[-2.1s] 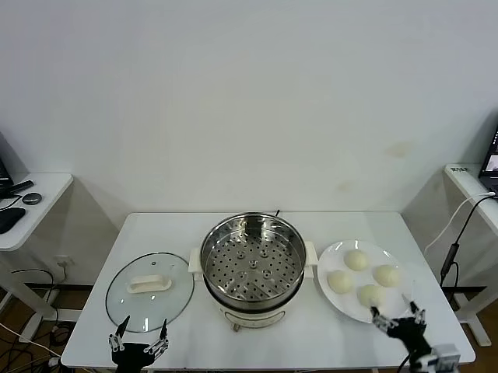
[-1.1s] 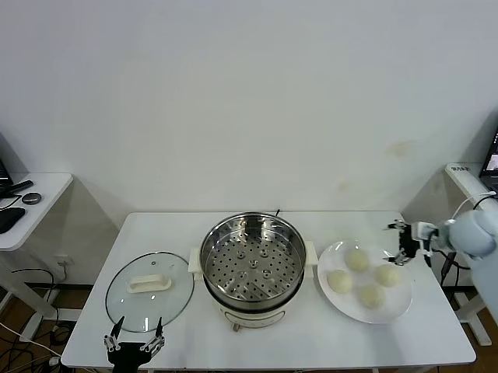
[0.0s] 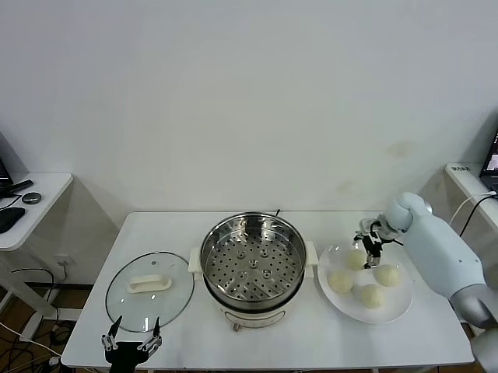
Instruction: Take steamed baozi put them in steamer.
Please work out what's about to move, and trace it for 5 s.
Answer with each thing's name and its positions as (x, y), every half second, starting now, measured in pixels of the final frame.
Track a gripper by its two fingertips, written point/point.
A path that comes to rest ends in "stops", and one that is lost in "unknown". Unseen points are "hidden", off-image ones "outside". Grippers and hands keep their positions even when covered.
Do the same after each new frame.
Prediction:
white baozi: (356, 260) (356, 259) (356, 258) (323, 222) (286, 217) (256, 222) (258, 237) (253, 237) stops
robot's left gripper: (121, 317)/(157, 317) (122, 316)/(158, 317) (122, 316)/(158, 317) (124, 312)/(160, 312) (122, 311)/(159, 310) (119, 312)/(156, 310) (119, 313)/(156, 310) (121, 312)/(157, 310) (122, 313)/(158, 310) (123, 310)/(159, 308) (121, 305)/(157, 303)
robot's right gripper: (353, 246)/(361, 269) (353, 249)/(361, 272) (354, 251)/(359, 265) (319, 214)/(326, 229) (256, 197)/(272, 207) (248, 223)/(266, 226) (249, 237)/(266, 239) (242, 239)/(259, 241) (236, 233)/(263, 240) (248, 204)/(273, 222) (319, 204)/(328, 231)

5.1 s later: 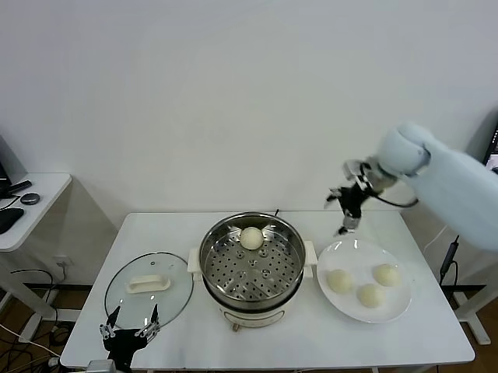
white baozi: (340, 281) (340, 281) (340, 281) (340, 281) (340, 281) (340, 278) (332, 254) (294, 225) (251, 231) (238, 245) (226, 259)
robot's left gripper: (120, 305)/(156, 304) (117, 311)/(153, 309) (120, 313)/(155, 311) (120, 314)/(156, 312) (120, 314)/(156, 312) (122, 314)/(157, 312) (125, 309)/(160, 308) (124, 301)/(160, 301) (126, 299)/(162, 299) stops
robot's right gripper: (328, 212)/(336, 239) (337, 246)/(343, 273) (339, 263)/(345, 289) (338, 268)/(344, 294) (336, 269)/(342, 294) (339, 273)/(342, 291) (336, 250)/(339, 266) (292, 206)/(296, 223) (240, 239)/(243, 255) (225, 257)/(228, 273) (223, 254)/(226, 273)

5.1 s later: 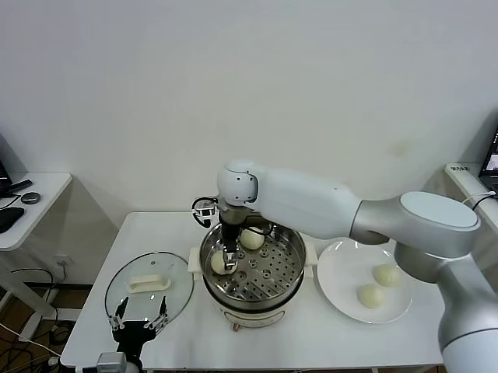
white baozi: (372, 295) (372, 295) (372, 295) (372, 295) (372, 295) (372, 295) (372, 295) (372, 295) (372, 294) (362, 283) (314, 262)
robot's left gripper: (127, 297)/(163, 296) (128, 297)/(164, 297) (126, 298)/(162, 297) (128, 307)/(163, 307) (130, 309)/(165, 308) (129, 310)/(164, 309) (130, 310)/(164, 309) (130, 310)/(164, 309) (130, 311)/(164, 310) (133, 307)/(166, 307) (125, 299)/(160, 298)
robot's right gripper: (223, 251)/(226, 273) (240, 225)/(246, 252) (322, 215)/(332, 243) (369, 258)/(382, 286) (376, 274)/(389, 302) (367, 279)/(379, 306) (368, 283)/(379, 310) (365, 283)/(376, 309) (366, 285)/(375, 307) (361, 271)/(368, 288) (303, 209)/(311, 226)

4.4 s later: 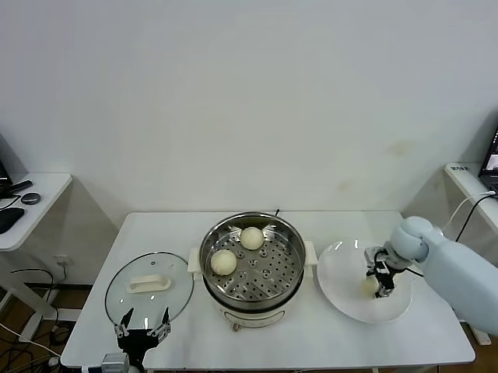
white baozi: (372, 287) (324, 266) (275, 245) (250, 261) (244, 283) (244, 287) stops
robot's left gripper: (132, 309)/(166, 308) (127, 301)/(162, 300) (123, 296)/(158, 294) (121, 296)/(157, 294) (122, 295)/(158, 293) (122, 295)/(158, 293) (122, 293)/(158, 291) (120, 292)/(156, 290) (119, 300)/(155, 298) (119, 305)/(154, 303) (119, 309)/(155, 307)
robot's right gripper: (365, 279)/(372, 296) (318, 217)/(325, 234) (253, 221)/(270, 235) (239, 263)/(260, 267) (233, 286)/(255, 285) (231, 291)/(258, 291) (235, 255)/(267, 265) (314, 206)/(326, 234) (378, 232)/(386, 259) (387, 251)/(395, 276) (384, 261)/(392, 286)

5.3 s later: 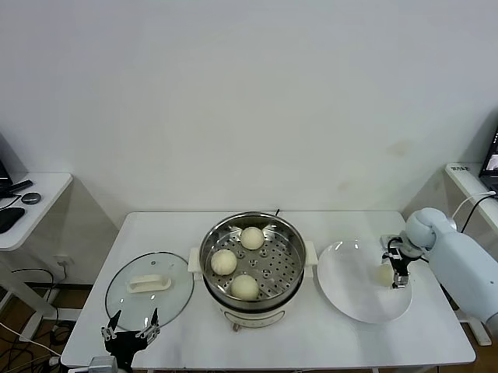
white baozi: (387, 275) (386, 270) (386, 265) (331, 224) (284, 238) (276, 254) stops
robot's left gripper: (120, 310)/(155, 308) (121, 309)/(156, 307) (123, 305)/(158, 304) (122, 298)/(157, 298) (122, 296)/(157, 296) (122, 295)/(157, 295) (123, 294)/(158, 294) (119, 292)/(155, 290) (114, 279)/(151, 275) (105, 265)/(144, 266) (117, 254)/(141, 269)
robot's right gripper: (383, 263)/(390, 288) (383, 265)/(389, 287) (383, 260)/(386, 273) (328, 220)/(331, 233) (284, 233)/(287, 247) (275, 249)/(277, 263) (276, 244)/(279, 263) (276, 223)/(277, 250) (304, 155)/(290, 180) (387, 169)/(360, 174) (412, 227)/(385, 223)

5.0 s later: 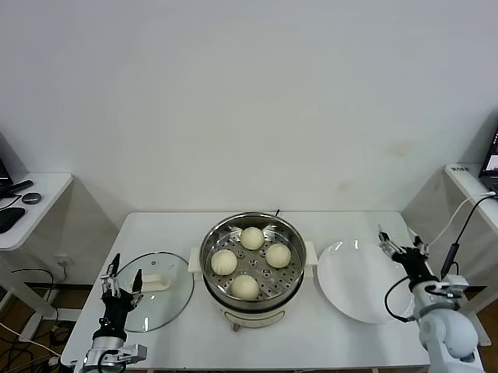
glass lid with white handle: (149, 291) (149, 291) (149, 291) (149, 289) (150, 284) (146, 284) (135, 278) (133, 266) (182, 258) (231, 250) (260, 245)
robot's left gripper: (117, 254)/(141, 269) (137, 265)/(145, 283) (136, 267)/(142, 286) (135, 255)/(141, 274) (137, 250)/(143, 265) (141, 259)/(142, 263) (125, 251)/(126, 254) (107, 235)/(108, 237) (150, 222)/(152, 225) (222, 216)/(223, 219) (249, 217)/(250, 220)
robot's right gripper: (412, 227)/(385, 223) (422, 247)/(394, 240) (424, 253)/(395, 246) (427, 256)/(398, 248) (427, 259)/(398, 251) (429, 258)/(399, 251) (425, 253)/(395, 245) (428, 255)/(399, 248) (426, 263)/(396, 256) (422, 268)/(392, 261) (424, 268)/(394, 261)

